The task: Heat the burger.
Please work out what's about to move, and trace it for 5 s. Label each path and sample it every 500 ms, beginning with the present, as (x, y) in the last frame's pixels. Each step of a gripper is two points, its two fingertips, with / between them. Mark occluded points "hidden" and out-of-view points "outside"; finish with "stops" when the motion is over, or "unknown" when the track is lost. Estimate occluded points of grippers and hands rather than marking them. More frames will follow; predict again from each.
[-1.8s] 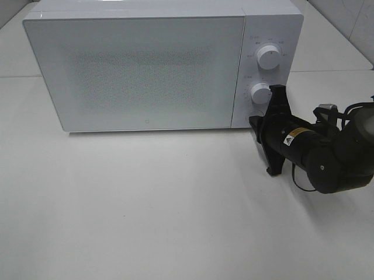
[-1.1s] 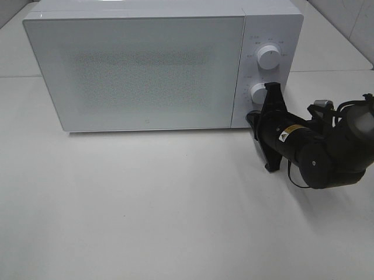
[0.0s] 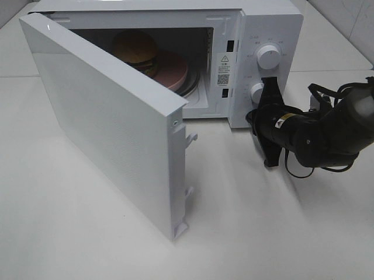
white microwave door: (106, 118) (85, 127) stops
right gripper: (248, 115)/(248, 118) (250, 114)/(250, 118) (248, 118)/(248, 121) (255, 122)/(256, 125) (262, 126)/(263, 132) (269, 134)/(263, 152) (271, 141)/(261, 169) (252, 144)/(241, 172) (213, 141)/(210, 169) (186, 131)/(187, 158) (170, 113)/(172, 139)

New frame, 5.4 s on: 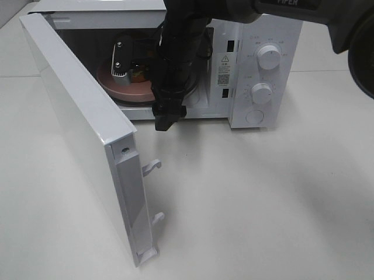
right gripper: (161, 97)/(161, 125) (155, 87)/(153, 114) (152, 82)/(151, 110) (150, 82)/(149, 110) (149, 82)/(148, 111) (148, 82)/(147, 111) (146, 85)/(145, 113) (145, 89)/(143, 114) (145, 95)/(144, 108) (146, 98)/(146, 105) (149, 100)/(149, 106)

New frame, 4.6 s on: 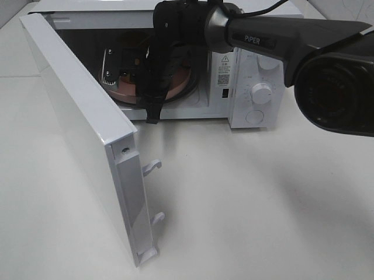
pink plate: (145, 77) (148, 79) (158, 86) (159, 92) (158, 87) (161, 85) (166, 88) (177, 92) (206, 103) (233, 109) (275, 126)
burger: (137, 58) (141, 60) (150, 66) (150, 71) (148, 66) (149, 62) (152, 65) (162, 66) (191, 78) (216, 78) (258, 90)
right gripper: (147, 98)/(147, 104) (150, 100)/(150, 106) (160, 106)/(160, 112) (164, 112)/(164, 119) (167, 109)/(167, 115) (177, 107)/(177, 114) (192, 112)/(192, 118) (209, 115)/(210, 122) (240, 126)/(241, 133) (273, 134)/(273, 142) (320, 155)/(321, 162)

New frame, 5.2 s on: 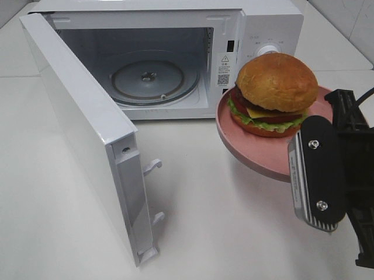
pink plate: (292, 133) (341, 130) hidden hidden hidden hidden hidden hidden hidden hidden hidden
burger: (274, 95) (328, 99) hidden hidden hidden hidden hidden hidden hidden hidden hidden

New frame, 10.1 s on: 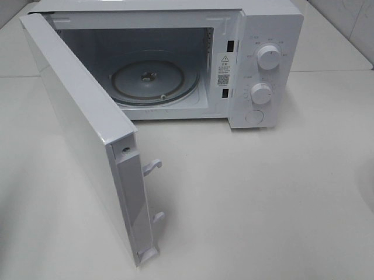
white microwave door: (85, 127) (85, 127) (85, 127) (85, 127) (85, 127) (95, 123) (110, 115) (123, 105) (132, 94) (136, 85) (140, 77)
left gripper: outside outside outside (49, 105)/(50, 110) (54, 104)/(56, 109) (60, 103)/(63, 108) (72, 101)/(74, 106) (90, 91)/(92, 96) (100, 79)/(102, 84) (102, 72)/(104, 77) (104, 64)/(106, 69)

